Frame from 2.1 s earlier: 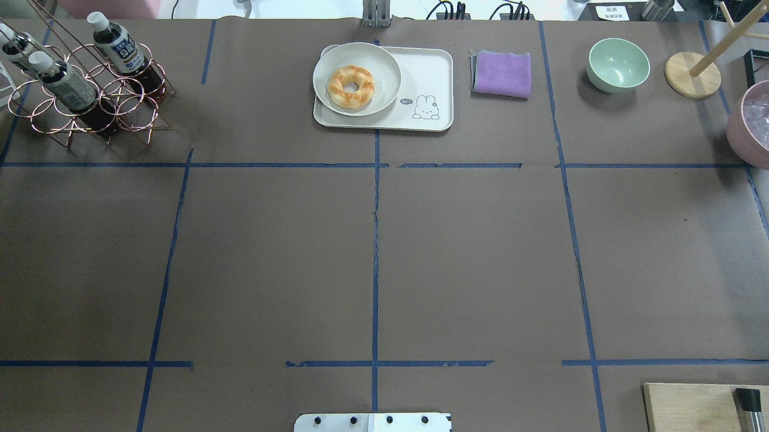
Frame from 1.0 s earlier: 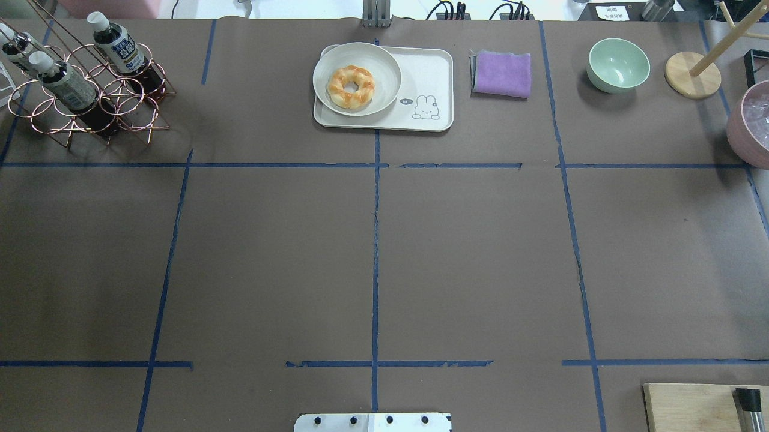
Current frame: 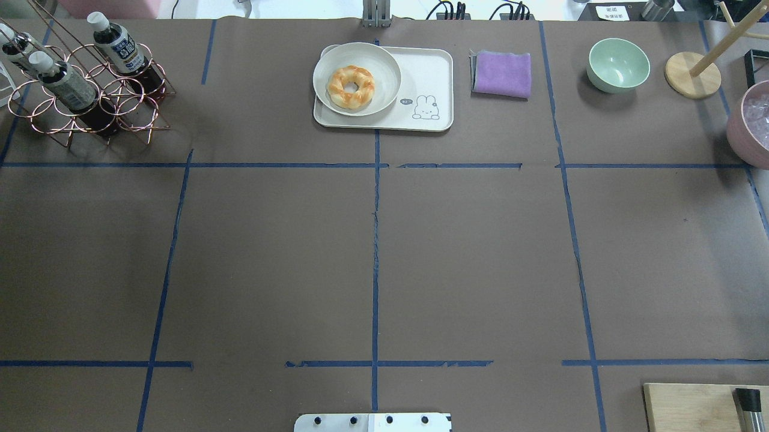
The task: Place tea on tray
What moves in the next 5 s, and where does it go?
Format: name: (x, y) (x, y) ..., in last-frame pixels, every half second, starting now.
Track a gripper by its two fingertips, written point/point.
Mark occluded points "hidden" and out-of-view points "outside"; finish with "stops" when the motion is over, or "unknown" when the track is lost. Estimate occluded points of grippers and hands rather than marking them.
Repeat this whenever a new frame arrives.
robot's left gripper: outside outside/(32, 68) (2, 58)/(54, 61) (11, 52)/(60, 54) (11, 54)/(60, 57) (16, 59)/(64, 61) (19, 60)/(64, 61) (25, 61)/(67, 63) (31, 62)/(67, 64) stops

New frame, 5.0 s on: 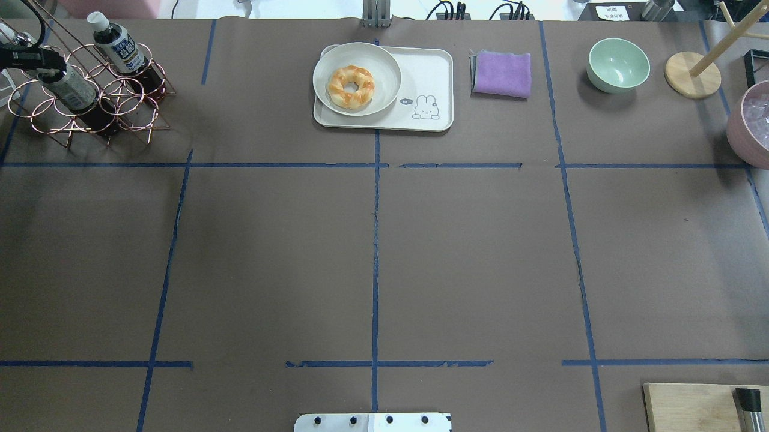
tea bottle with white cap: (78, 96) (78, 96) (78, 96) (74, 91) (73, 88) (86, 90) (99, 92) (132, 100) (256, 134) (344, 153) (359, 163)
robot's left gripper: (35, 61)/(64, 63) (35, 62)/(64, 63) (41, 61)/(58, 62) (35, 56)/(52, 57) (16, 43)/(33, 42) outside/(12, 21) outside/(7, 12) (81, 50)/(102, 49) (235, 107)/(255, 105) (329, 125)/(349, 123) (351, 145)/(370, 144)

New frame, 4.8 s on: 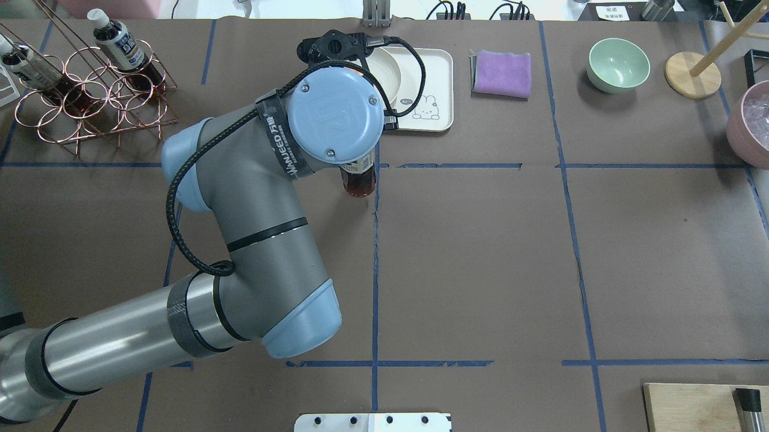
tea bottle with white cap: (356, 156) (365, 177) (367, 184) stops
robot's left gripper: (347, 138)/(366, 136) (355, 151)/(374, 150) (359, 157)/(378, 156) (355, 158)/(381, 157) (342, 154)/(387, 152) (258, 145)/(317, 149) (90, 130)/(153, 147) outside outside outside outside
robot's right gripper: outside outside outside outside outside outside (765, 137)/outside (626, 130)/(672, 135) (500, 138)/(557, 145) (404, 173)/(465, 176) (345, 154)/(406, 157)

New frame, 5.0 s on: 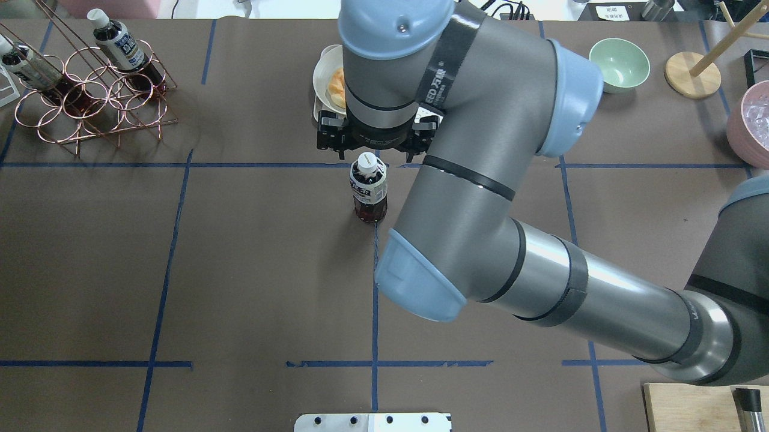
tea bottle with white cap: (369, 190) (369, 190) (369, 190) (369, 190) (369, 190) (369, 190) (369, 189) (381, 157) (392, 129) (417, 87) (442, 47)
robot's right gripper: (346, 155)/(407, 157) (335, 154)/(390, 154) (342, 156)/(385, 155) (351, 160)/(387, 159) (351, 160)/(384, 159) (352, 162)/(385, 161) (358, 163)/(376, 162) (358, 150)/(378, 149) (392, 81)/(412, 80) (424, 17)/(443, 16) (441, 13)/(458, 12)

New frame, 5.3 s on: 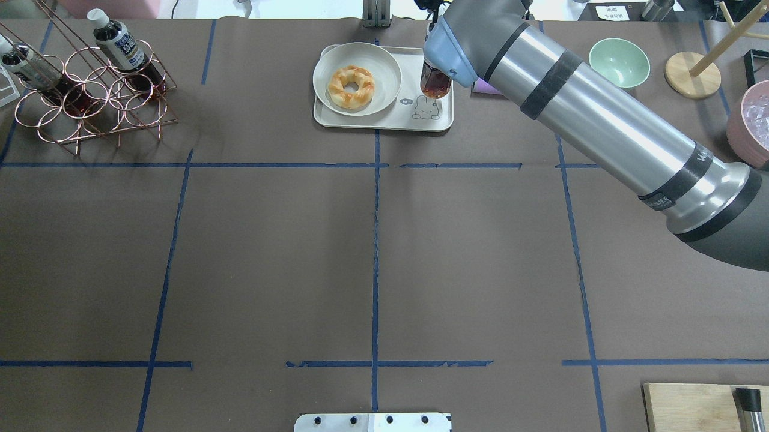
tea bottle with white cap: (440, 53) (432, 68) (430, 74) (430, 77) stops
robot's right gripper: (436, 19)/(453, 19) (427, 36)/(444, 36) (426, 40)/(443, 40) (425, 41)/(442, 41) (420, 43)/(444, 42) (406, 29)/(445, 28) (453, 13)/(503, 13) (580, 57)/(630, 46) (700, 139)/(747, 124) outside outside

